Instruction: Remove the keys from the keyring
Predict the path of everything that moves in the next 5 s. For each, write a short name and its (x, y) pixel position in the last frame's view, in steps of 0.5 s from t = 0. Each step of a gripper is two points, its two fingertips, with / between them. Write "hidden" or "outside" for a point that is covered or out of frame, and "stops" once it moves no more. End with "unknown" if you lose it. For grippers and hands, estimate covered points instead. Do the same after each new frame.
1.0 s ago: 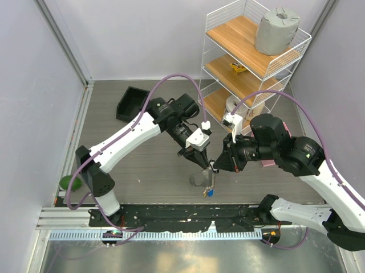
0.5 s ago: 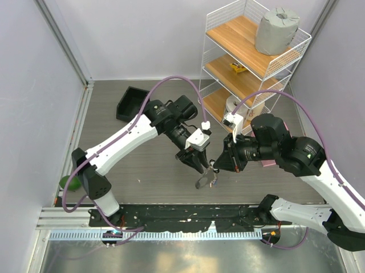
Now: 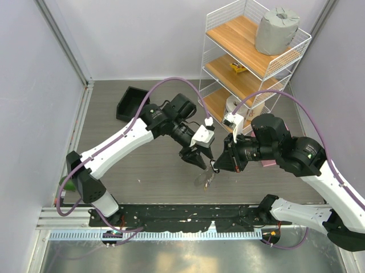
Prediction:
grey keyring plate with keys: (205, 178) (204, 179) (209, 173) (205, 180) (213, 177) (215, 177) (210, 180) (215, 179) (214, 181) (213, 183) (206, 161)
key with black tag: (215, 167) (215, 167) (216, 167) (217, 167) (217, 167) (218, 167) (222, 167) (225, 168) (222, 170) (206, 180) (202, 182)
robot's left gripper: (212, 160)/(207, 169) (215, 159)/(208, 170) (212, 167)/(207, 173) (211, 168)/(207, 173) (215, 165)/(210, 172) (217, 165)/(215, 168) (216, 166)/(216, 166) (214, 167)/(214, 167) (214, 168)/(214, 168) (213, 171)/(213, 171) (205, 149)/(205, 149)
robot's right gripper: (215, 165)/(216, 165) (215, 165)/(216, 165) (216, 165)/(216, 164) (217, 166)/(217, 165) (217, 166)/(218, 165) (218, 166)/(218, 165) (222, 165)/(223, 164) (227, 169)/(227, 168) (219, 171)/(220, 170) (230, 167)/(234, 164) (229, 160)/(235, 156)

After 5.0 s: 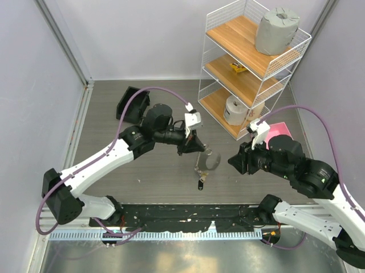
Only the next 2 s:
grey keyring plate with keys: (208, 162) (181, 156) (162, 165) stops
robot's left gripper: (205, 149)/(205, 149) (175, 141)/(175, 141) (143, 145)/(148, 145) (120, 136)/(138, 132) (93, 144)/(115, 139)
robot's right gripper: (229, 160)/(235, 156) (223, 157)/(229, 154) (219, 157)/(225, 154) (231, 148)/(250, 144) (283, 143)/(301, 145)

